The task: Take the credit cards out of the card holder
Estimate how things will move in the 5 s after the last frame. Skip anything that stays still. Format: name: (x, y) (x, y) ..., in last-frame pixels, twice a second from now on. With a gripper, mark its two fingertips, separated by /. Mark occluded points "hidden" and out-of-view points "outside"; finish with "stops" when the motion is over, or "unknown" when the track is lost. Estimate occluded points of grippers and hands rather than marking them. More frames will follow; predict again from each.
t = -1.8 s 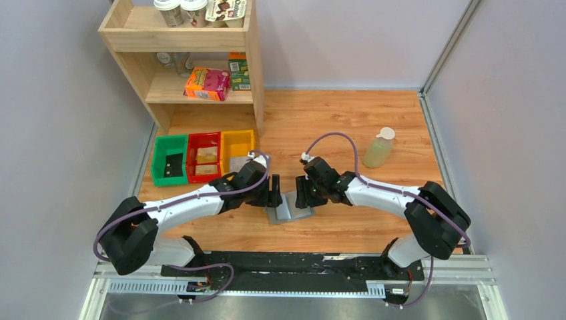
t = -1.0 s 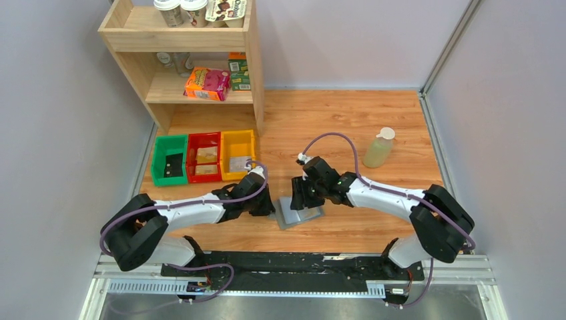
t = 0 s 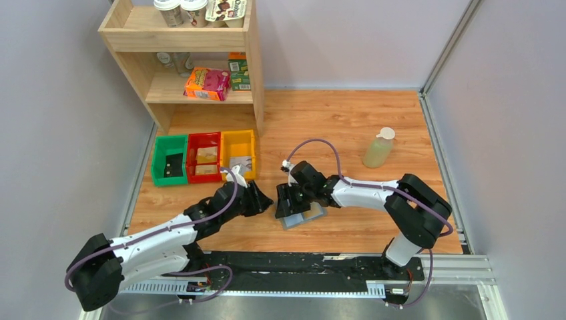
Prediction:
robot's left gripper: (265, 203)/(272, 201) (271, 193)/(279, 192) (289, 196)/(298, 195) (296, 203)/(303, 201) (296, 206)/(303, 204) (296, 206)/(302, 204) (297, 206)/(302, 203) (297, 205)/(299, 204) (298, 203)/(300, 202) (299, 202)/(299, 202) (295, 204)/(295, 204)
robot's right gripper: (276, 216)/(288, 213) (279, 204)/(293, 198) (304, 198)/(313, 197) (307, 202)/(313, 200) (307, 200)/(313, 199) (310, 200)/(315, 200) (309, 202)/(313, 201) (307, 202)/(312, 201) (307, 202)/(311, 201) (306, 202)/(310, 201) (304, 202)/(307, 202)

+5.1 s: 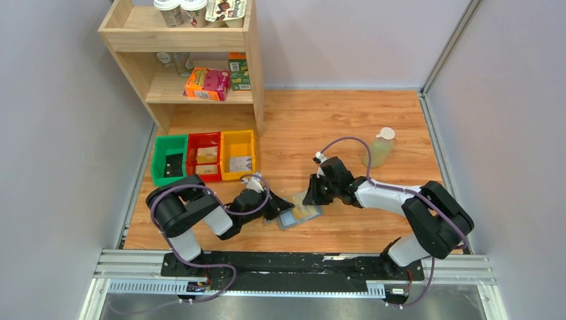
gold credit card: (302, 208) (296, 209) (286, 208) (273, 197) (251, 180) (226, 157) (204, 155) (207, 156) (207, 156) hidden hidden
robot's left gripper: (294, 205)/(294, 205) (290, 206)/(290, 206) (282, 207)/(282, 207) (269, 196)/(269, 196) (248, 182)/(248, 182) (224, 158)/(224, 158) (197, 154)/(197, 154) (204, 153)/(204, 153) (199, 156)/(206, 144) (203, 158)/(215, 146) (266, 178)/(279, 177)
robot's right gripper: (305, 202)/(306, 202) (305, 202)/(306, 202) (308, 200)/(310, 200) (310, 194)/(322, 193) (320, 180)/(342, 178) (344, 178)/(368, 177) (348, 182)/(372, 181) (348, 181)/(373, 181) (349, 181)/(374, 181) (337, 186)/(361, 184) (320, 193)/(339, 194)

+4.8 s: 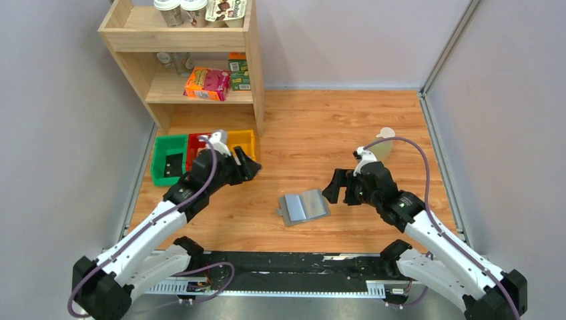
robot's left gripper: (247, 168)/(260, 165) (289, 196)/(297, 197) (291, 209)/(294, 209) (294, 209)/(297, 209) (295, 209)/(297, 209) (295, 210)/(297, 209) (296, 210)/(298, 209) (291, 211)/(293, 211) stops
robot's right gripper: (324, 192)/(345, 192) (316, 196)/(329, 197) (314, 202)/(323, 203) (311, 204)/(321, 204) (307, 198)/(322, 199) (307, 203)/(320, 203) (305, 204)/(317, 204) (308, 201)/(321, 201) (308, 205)/(318, 204) stops

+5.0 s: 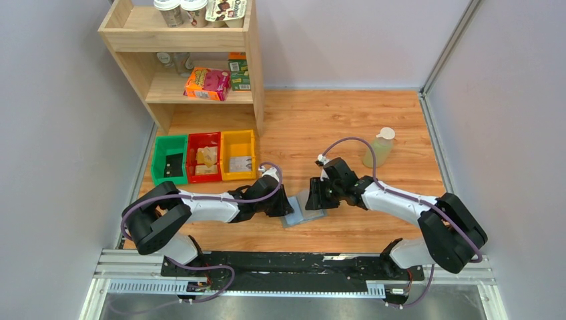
grey card holder: (302, 209) (299, 210) (295, 211) (292, 212) stops
robot's left gripper: (291, 211)/(293, 211) (291, 211)/(293, 211) (275, 214)/(278, 213) (265, 216)/(267, 215) (259, 213)/(262, 212) (269, 202)/(274, 201) (283, 209)/(291, 207) (289, 209)/(294, 207) (290, 210)/(292, 209) stops
robot's right gripper: (306, 207)/(315, 206) (297, 208)/(307, 206) (285, 215)/(297, 212) (270, 218)/(283, 212) (271, 221)/(283, 216) (278, 203)/(291, 198) (304, 205)/(310, 204) (303, 206)/(305, 205) stops

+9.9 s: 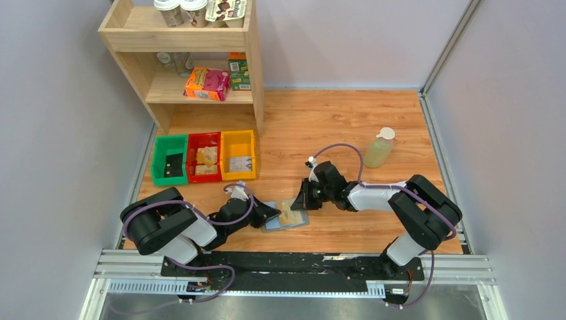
gold credit card: (288, 213) (288, 212) (286, 213) (284, 214) (285, 214) (279, 213) (276, 213) (281, 211) stops
robot's left gripper: (280, 210)/(280, 210) (281, 209)/(281, 209) (280, 210)/(280, 210) (278, 212)/(278, 212) (280, 213)/(280, 213) (275, 211)/(275, 211) (261, 214)/(261, 214) (277, 208)/(277, 208) stops

